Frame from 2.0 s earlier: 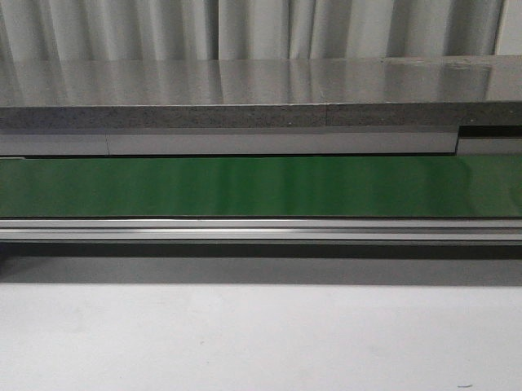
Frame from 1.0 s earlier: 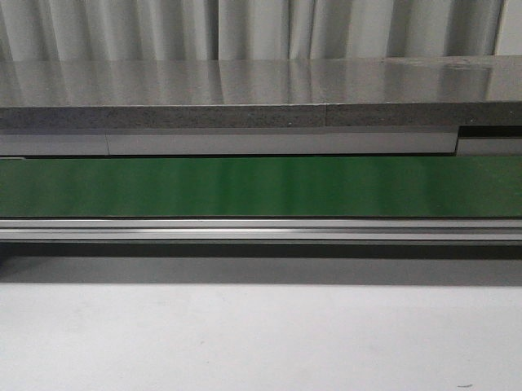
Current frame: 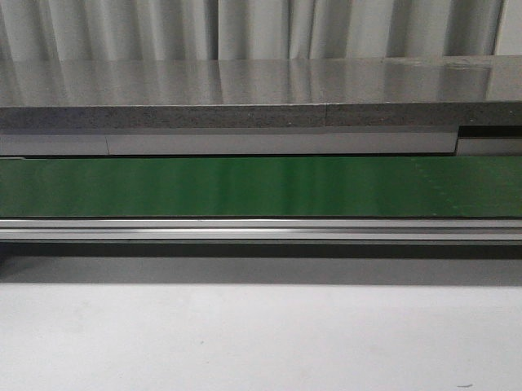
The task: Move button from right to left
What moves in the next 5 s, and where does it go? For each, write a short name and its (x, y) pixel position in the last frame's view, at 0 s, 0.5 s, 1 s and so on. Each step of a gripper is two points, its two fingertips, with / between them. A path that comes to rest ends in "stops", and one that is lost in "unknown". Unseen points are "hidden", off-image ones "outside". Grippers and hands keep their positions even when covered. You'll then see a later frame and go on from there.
yellow and black push button: hidden hidden hidden hidden hidden (509, 172) (483, 173) (450, 175) (414, 176) (377, 176) (340, 177)

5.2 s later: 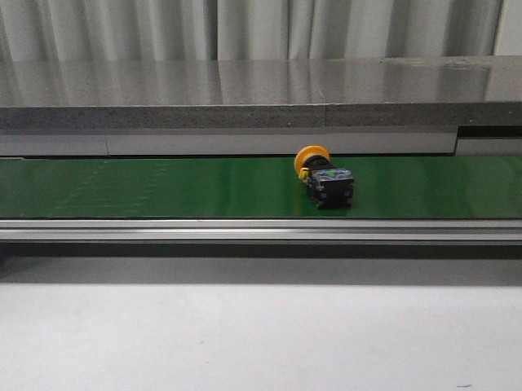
yellow and black push button: (325, 177) (287, 177) (251, 177) (213, 177) (175, 177) (138, 177) (107, 177) (83, 175) (81, 167) hidden hidden
black gripper: outside outside outside outside (14, 114)/(55, 88) (41, 145)/(134, 121) (54, 174)/(137, 156) (58, 194)/(120, 182) (62, 186)/(101, 176) outside outside

